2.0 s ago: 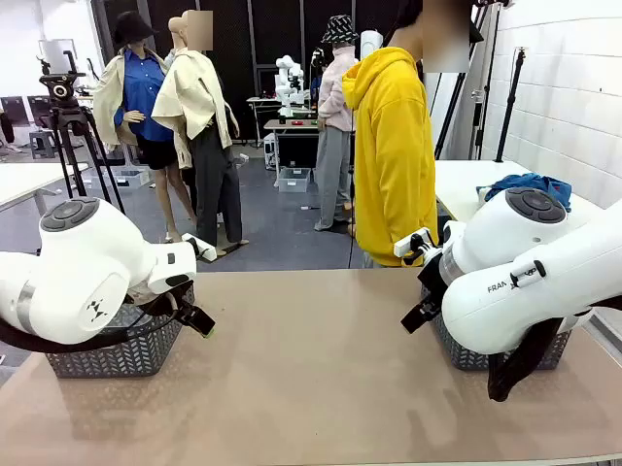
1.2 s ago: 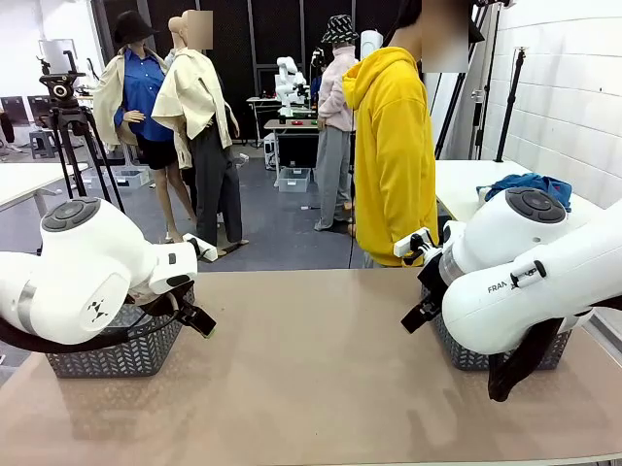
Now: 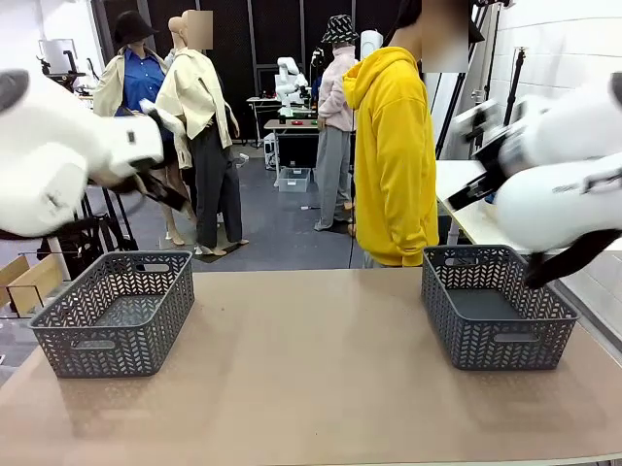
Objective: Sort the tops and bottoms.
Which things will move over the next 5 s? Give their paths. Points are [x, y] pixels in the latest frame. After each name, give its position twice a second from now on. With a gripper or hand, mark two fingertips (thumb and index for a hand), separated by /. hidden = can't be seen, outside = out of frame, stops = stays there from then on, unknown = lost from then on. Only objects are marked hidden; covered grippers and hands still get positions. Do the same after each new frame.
white plastic basket: [523, 211] [523, 211] [523, 211] [523, 211] [523, 211] [496, 188] [416, 201] [337, 214] [314, 237] [315, 247] [313, 254]
white shirt: hidden hidden hidden hidden hidden hidden hidden hidden hidden [330, 214] [312, 238]
dark blue garment: [528, 193] [528, 193] [528, 193] [528, 193] [530, 192] [502, 168] [415, 183] [328, 197] [304, 219] [299, 252] [283, 284]
light blue garment: hidden hidden hidden hidden hidden hidden hidden [363, 193] [343, 214] [347, 244] [340, 271]
hand on the left: outside outside outside [525, 212]/[530, 220] [542, 209]/[548, 217] [502, 181]/[507, 189] [395, 189]/[397, 200] [289, 197]/[288, 211] [261, 208]/[259, 224] [255, 229]/[249, 243] [251, 234]/[244, 248]
hand on the right: outside outside outside [480, 177]/[483, 183] [497, 178]/[502, 183] [467, 158]/[474, 165] [424, 172]/[431, 183] [380, 186]/[388, 200] [366, 209]/[369, 227] [367, 239]/[374, 251] [379, 243]/[370, 260]
robot's left gripper: [176, 203]/[141, 183] [52, 220]/[11, 207] outside stops
robot's right gripper: [497, 181]/[461, 201] outside outside stops

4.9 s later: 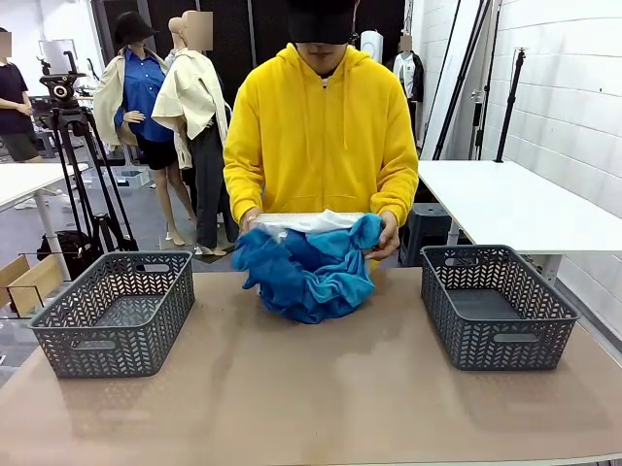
white plastic basket: [316, 249] [303, 277] [306, 236] [308, 205] [303, 208] [295, 213] [289, 217] [323, 214] [333, 210] [313, 213] [319, 212]
white shirt: [313, 227] [309, 283] [305, 292] [302, 298] stops
dark blue garment: [290, 274] [255, 325] [259, 319] [263, 315] stops
light blue garment: [340, 264] [340, 301] [342, 305] stops
hand on the left: [255, 222]/[247, 237] [236, 280]/[234, 290] [238, 225]/[234, 244] [241, 183]/[235, 207] [247, 187]/[238, 204] [246, 194]/[236, 204] [241, 199]/[231, 207] [271, 196]/[268, 207] [277, 193]/[277, 206] [261, 194]/[255, 205] [266, 193]/[261, 205]
hand on the right: [380, 239]/[367, 255] [373, 258]/[383, 281] [379, 217]/[383, 244] [380, 185]/[380, 214] [360, 187]/[367, 205] [344, 191]/[356, 202] [340, 195]/[350, 206] [361, 191]/[373, 199] [368, 190]/[381, 196] [357, 193]/[369, 201] [362, 193]/[374, 200]

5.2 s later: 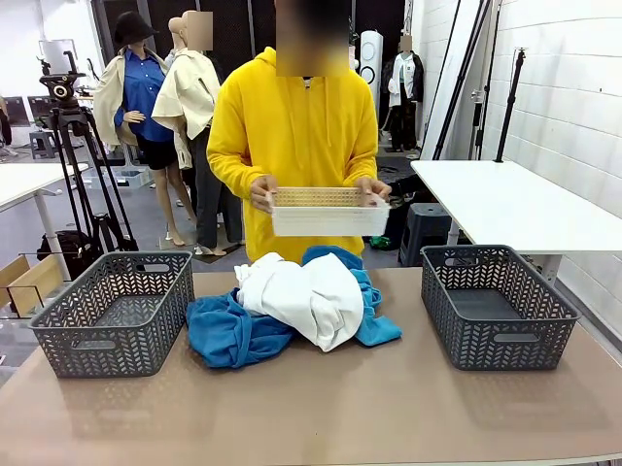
white plastic basket: [328, 211] [434, 198] [501, 203] [518, 209] stops
hand on the left: [273, 192]/[270, 206] [410, 192]/[413, 204] [494, 200]/[501, 211] [473, 220]/[475, 232] [385, 245]/[381, 258] [253, 266]/[247, 275] [254, 267]/[249, 276] outside outside outside outside
hand on the right: [367, 192]/[381, 198] [434, 180]/[444, 179] [478, 183]/[486, 180] [472, 191]/[480, 187] [435, 209]/[444, 205] [377, 264]/[383, 271] [364, 266]/[369, 274] stops
robot's left gripper: outside outside outside outside outside outside outside [52, 214]/[26, 202] [186, 226]/[178, 207] [214, 241]/[206, 223] [215, 244]/[207, 225]

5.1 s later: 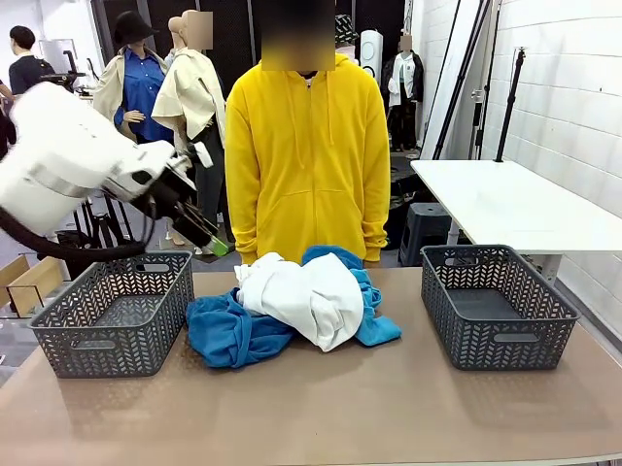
white shirt: [302, 298] [302, 298] [302, 298] [302, 299] [302, 299] [302, 299] [301, 297] [297, 283] [290, 232] [289, 184] [285, 171]
robot's left gripper: [222, 251]/[214, 233] [255, 269]/[248, 254] [263, 279]/[257, 263] [270, 282]/[265, 265] [272, 287]/[268, 271] [274, 284]/[271, 274] [273, 277]/[273, 275] [273, 244]/[273, 243] [271, 154]/[271, 153] [272, 50]/[272, 48] outside

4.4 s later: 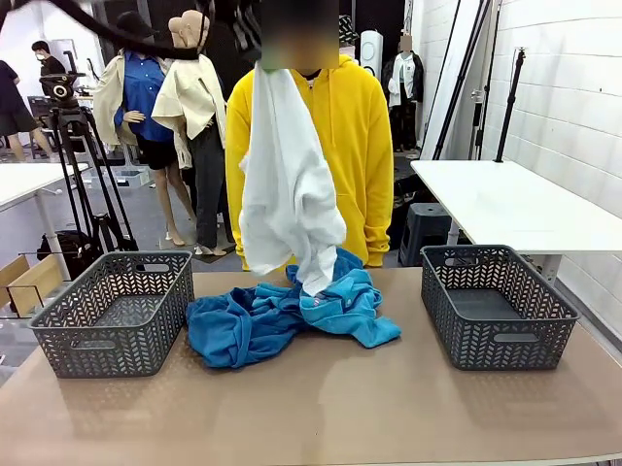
white shirt: [290, 186] [286, 173] [282, 160] [279, 154] [277, 153] [274, 151] [264, 146] [252, 141] [240, 136] [215, 131] [182, 126]
hand on the left: outside outside outside outside outside [142, 207]/[122, 212] [145, 207]/[127, 212] [148, 207]/[132, 213] [152, 208]/[138, 213] [156, 207]/[143, 212] [161, 207]/[147, 210]
robot's left gripper: [273, 69]/[273, 68] outside outside outside outside outside outside outside outside outside outside

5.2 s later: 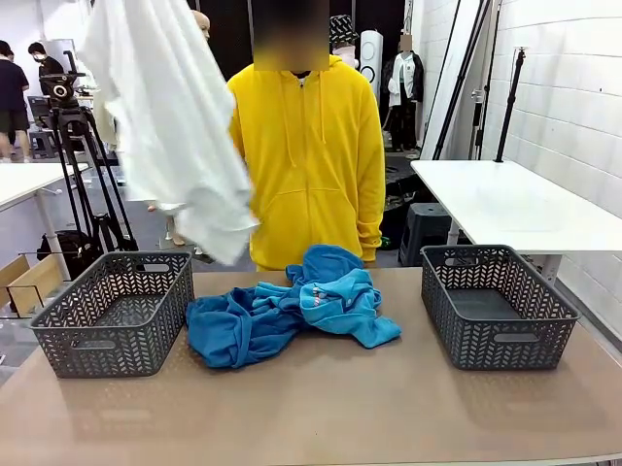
white shirt: [169, 124] [173, 141] [134, 134] [116, 196] [97, 258] [92, 279] [90, 293] [89, 309] [88, 323] stops
robot's left gripper: outside outside outside outside [70, 117]/[69, 116] [67, 167]/[66, 166] [85, 184]/[84, 183] [112, 250]/[111, 249] [112, 299]/[111, 298] [116, 306]/[114, 304] [118, 283]/[103, 274]

